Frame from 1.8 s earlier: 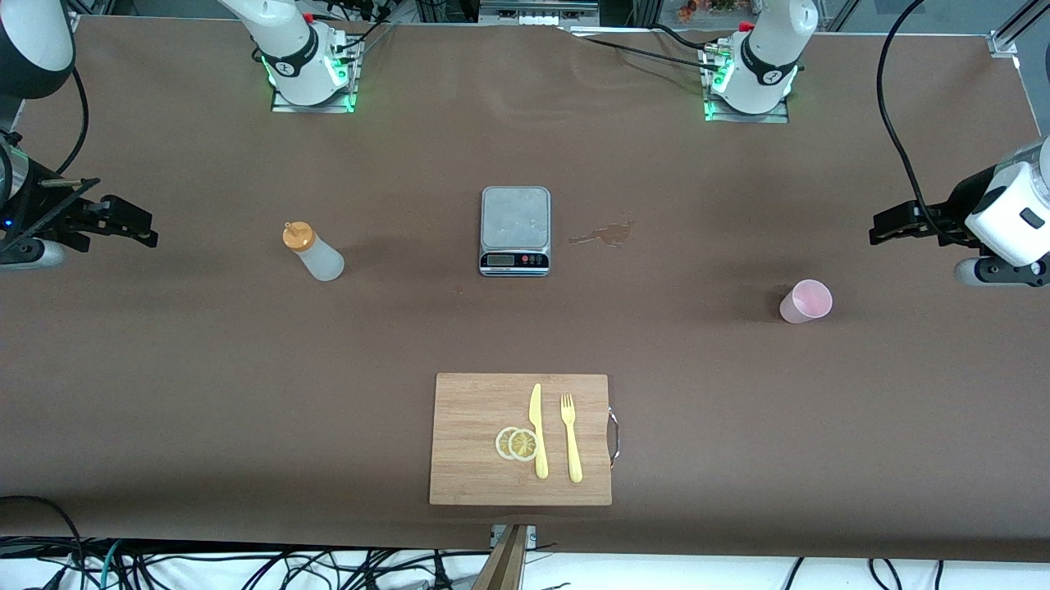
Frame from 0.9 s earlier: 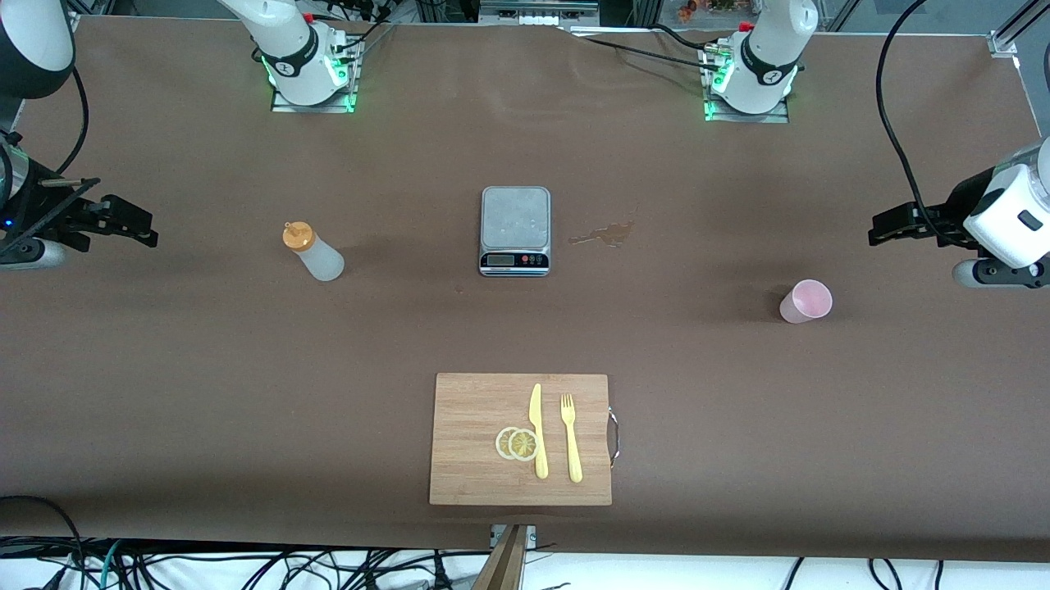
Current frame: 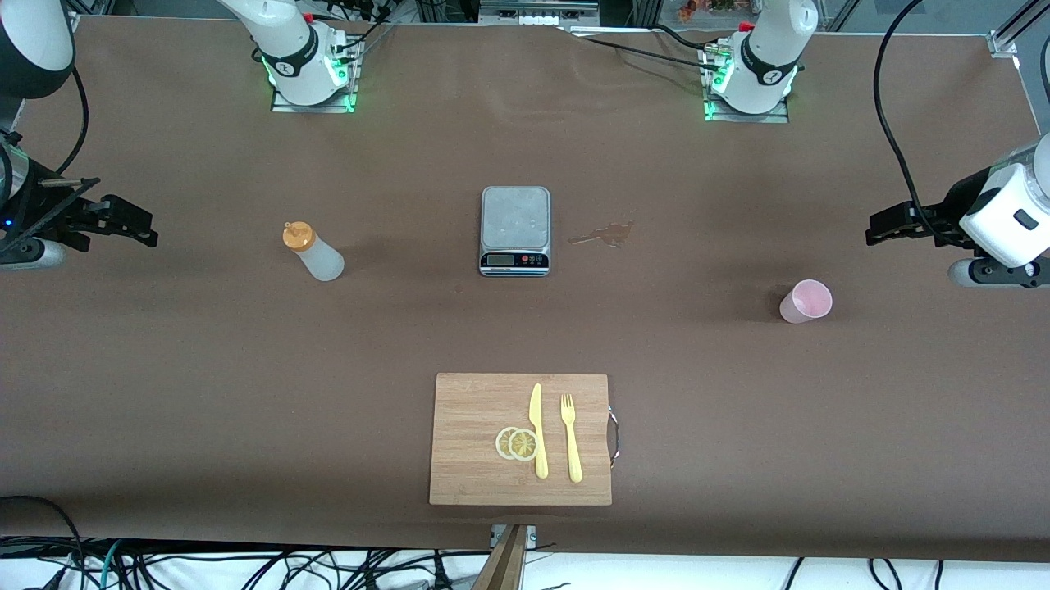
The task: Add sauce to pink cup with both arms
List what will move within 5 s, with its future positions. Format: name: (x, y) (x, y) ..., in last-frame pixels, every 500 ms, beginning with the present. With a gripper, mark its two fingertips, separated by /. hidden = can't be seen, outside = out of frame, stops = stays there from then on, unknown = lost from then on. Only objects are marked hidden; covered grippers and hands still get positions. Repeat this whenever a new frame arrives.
pink cup: (806, 302) (806, 302) (806, 302) (806, 302) (806, 302) (806, 302) (805, 302) (788, 311) (647, 276) (556, 232) (522, 211)
robot's left gripper: (870, 238)/(933, 239) (869, 241)/(931, 241) (849, 272)/(904, 273) (833, 297)/(881, 300) (828, 303)/(872, 306) (819, 303)/(861, 306) (818, 306)/(835, 307) (810, 316)/(812, 316) (668, 283)/(670, 284) (568, 226)/(570, 226) (537, 207)/(539, 207)

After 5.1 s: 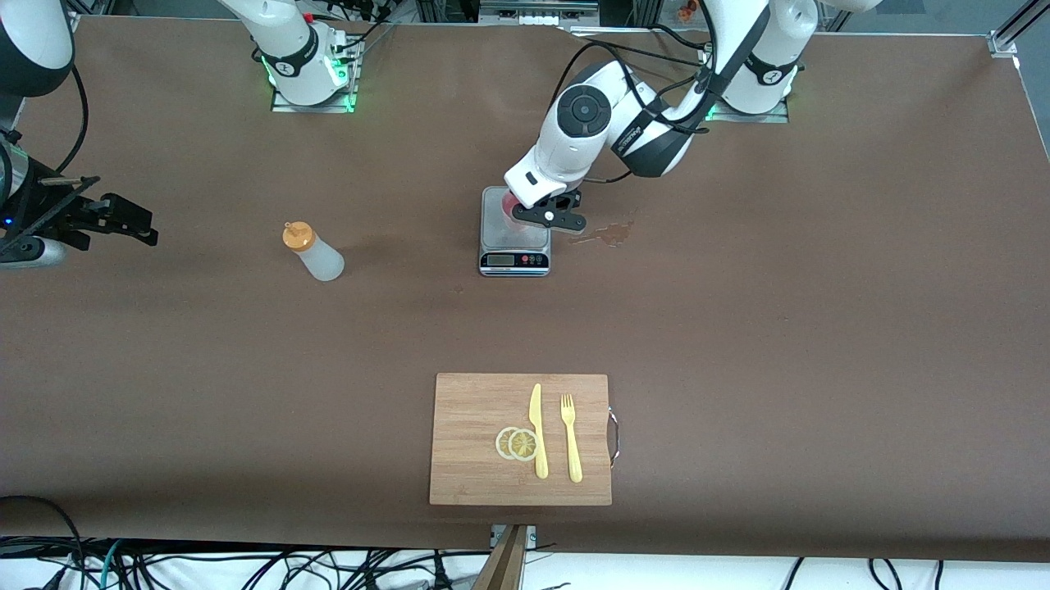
robot's left gripper: (536, 208)/(537, 208) (537, 213)/(538, 214) (522, 212)/(548, 216) (534, 211)/(583, 213) (695, 253)/(750, 252) (839, 252)/(901, 250) (872, 244)/(935, 242) (867, 244)/(929, 242) stops
robot's right gripper: (90, 244)/(152, 240) (90, 244)/(151, 240) (92, 244)/(154, 239) (102, 241)/(162, 236) (128, 221)/(184, 202) (129, 233)/(162, 191) (185, 256)/(193, 206) (247, 274)/(242, 228) (307, 270)/(296, 229) (327, 260)/(318, 232) (330, 257)/(322, 235)

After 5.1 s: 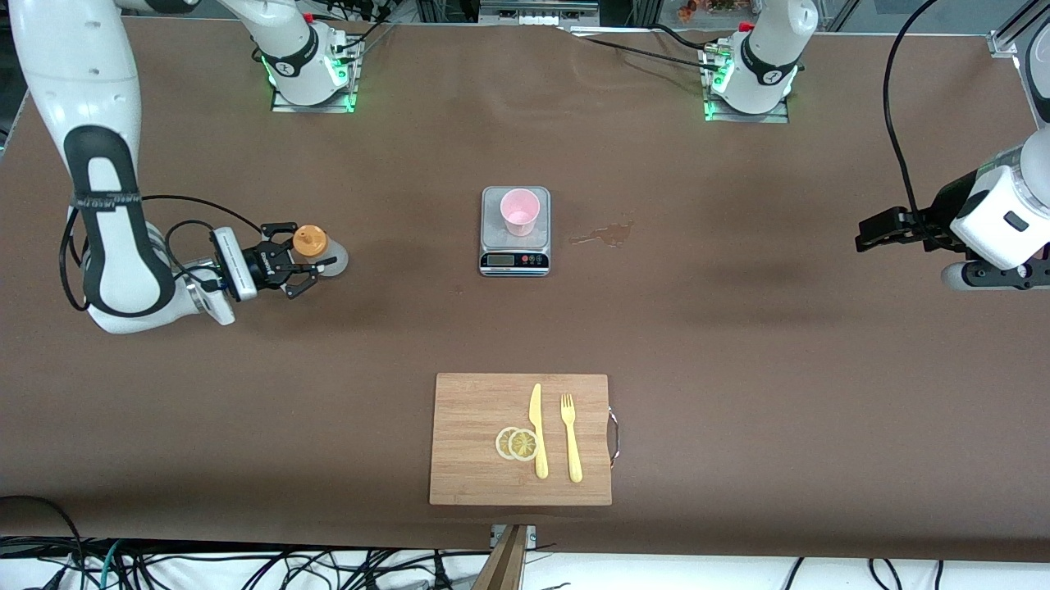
sauce bottle with orange cap: (322, 251) (353, 235) (394, 220) (425, 211) (437, 200) (443, 193) (449, 186) (449, 186) (446, 192) (454, 197) (442, 201)
robot's right gripper: (336, 256)/(327, 234) (368, 242)/(360, 219) (403, 231)/(399, 214) (434, 219)/(434, 202) (440, 213)/(442, 197) (446, 212)/(446, 197) (448, 204)/(448, 189) (448, 200)/(450, 186) (445, 204)/(447, 190) (454, 210)/(458, 195) (453, 217)/(456, 202)

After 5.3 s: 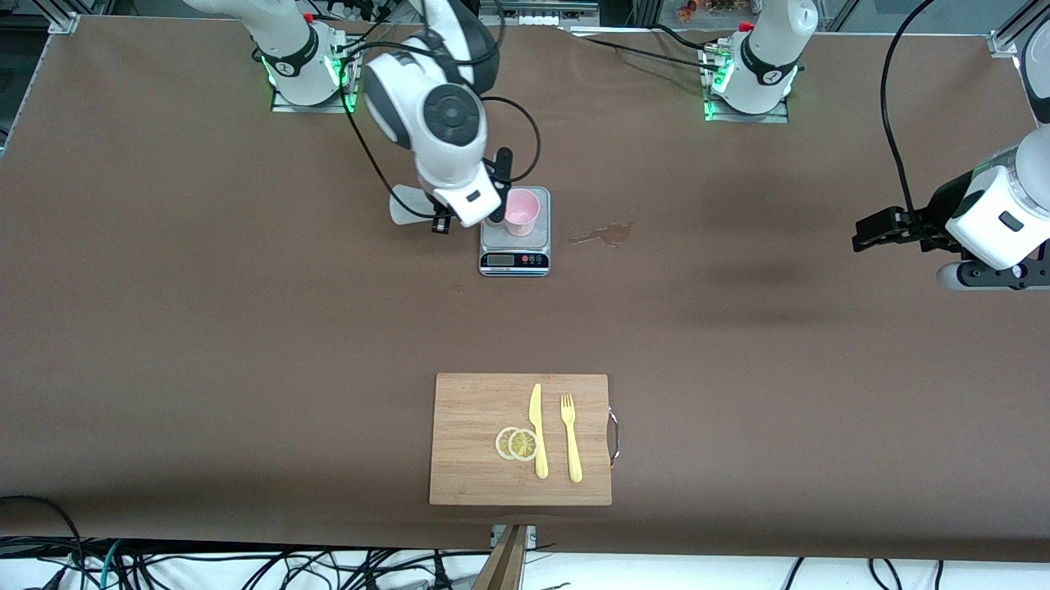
sauce bottle with orange cap: (435, 203) (393, 218) (351, 232) (305, 246) (309, 249) stops
robot's right gripper: (442, 220)/(445, 204) (398, 235)/(399, 217) (360, 243)/(359, 224) (322, 251)/(317, 234) (322, 252)/(316, 238) (329, 258)/(320, 236) (286, 269)/(270, 229) (225, 257)/(207, 209) (185, 242)/(180, 191) (147, 217)/(172, 175) (123, 186)/(174, 165)

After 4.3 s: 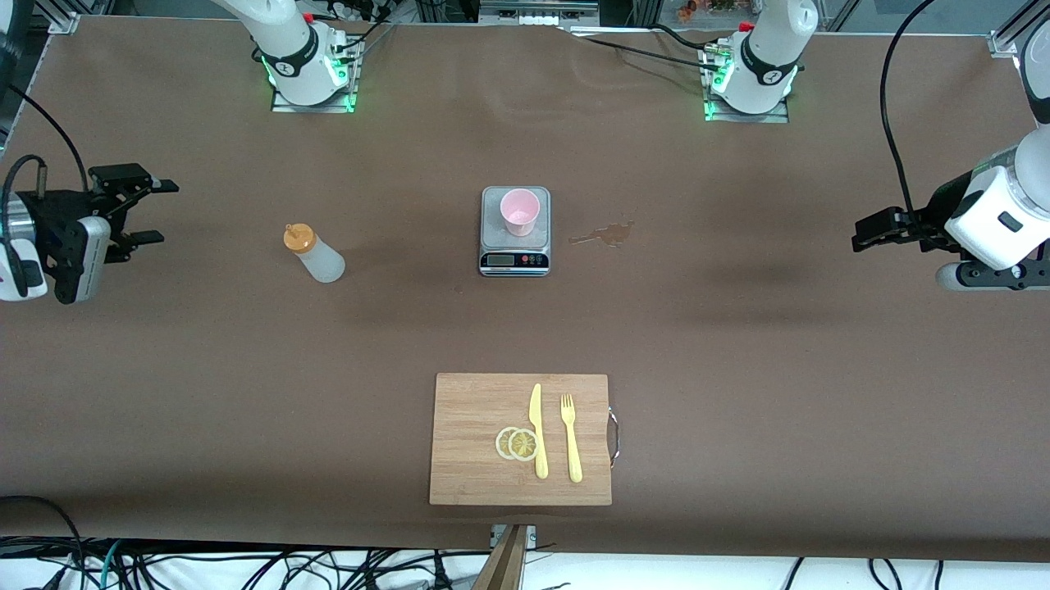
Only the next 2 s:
robot's right gripper: (162, 233)/(175, 187) (124, 191)/(169, 163) (140, 191)/(196, 177) (108, 193)/(169, 193) (110, 196)/(169, 201)

